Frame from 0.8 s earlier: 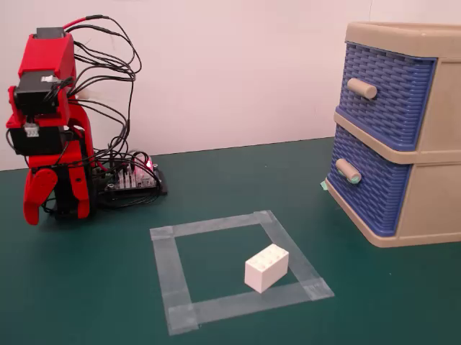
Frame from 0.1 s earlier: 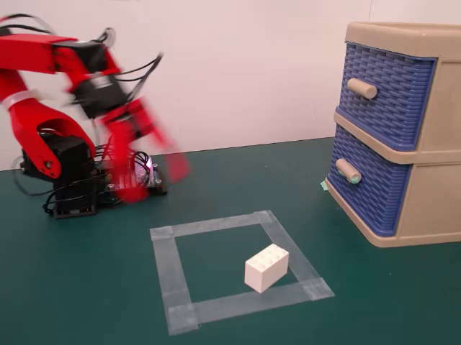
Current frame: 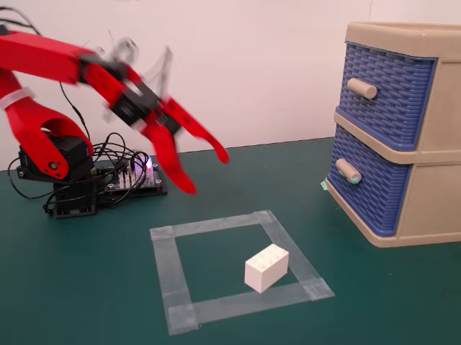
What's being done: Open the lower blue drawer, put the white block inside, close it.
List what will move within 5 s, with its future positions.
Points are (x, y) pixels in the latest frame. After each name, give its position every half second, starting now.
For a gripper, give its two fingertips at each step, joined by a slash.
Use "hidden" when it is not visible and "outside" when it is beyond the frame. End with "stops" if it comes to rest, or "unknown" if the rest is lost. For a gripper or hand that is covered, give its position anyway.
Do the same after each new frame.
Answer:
white block: (267, 268) (267, 268) (267, 268) (267, 268) (267, 268) (267, 268) (267, 268) (267, 268) (263, 267) (261, 241) (288, 124)
blue drawer with green-tipped handle: (396, 176) (396, 176) (396, 176) (396, 176) (379, 178) (337, 181) stops
red robot gripper: (226, 161)/(193, 192) (316, 157)/(309, 199) (331, 158)/(324, 194) (345, 159)/(339, 189) (332, 162)/(326, 186) (279, 170)/(271, 187) (233, 138)/(198, 168) (270, 250)/(225, 241) (269, 267)/(235, 258) (273, 254)/(245, 247) (308, 127)/(277, 137)

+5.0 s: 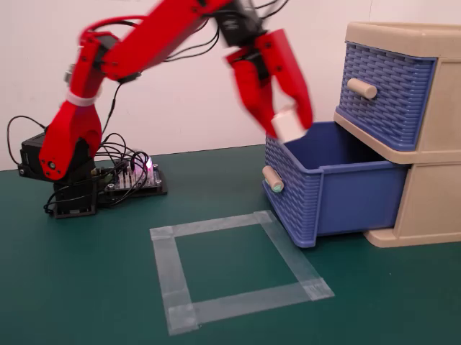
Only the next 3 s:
white block: (288, 124) (320, 157) hidden hidden hidden hidden hidden
blue drawer with green-tipped handle: (336, 181) (336, 181) (339, 180) (363, 178) (396, 176) stops
red robot gripper: (308, 127)/(277, 137) (330, 124)/(301, 138) (298, 150)/(259, 156) (311, 167)/(268, 174) (298, 162)/(253, 171) (165, 175)/(112, 172) (81, 221)/(29, 224)

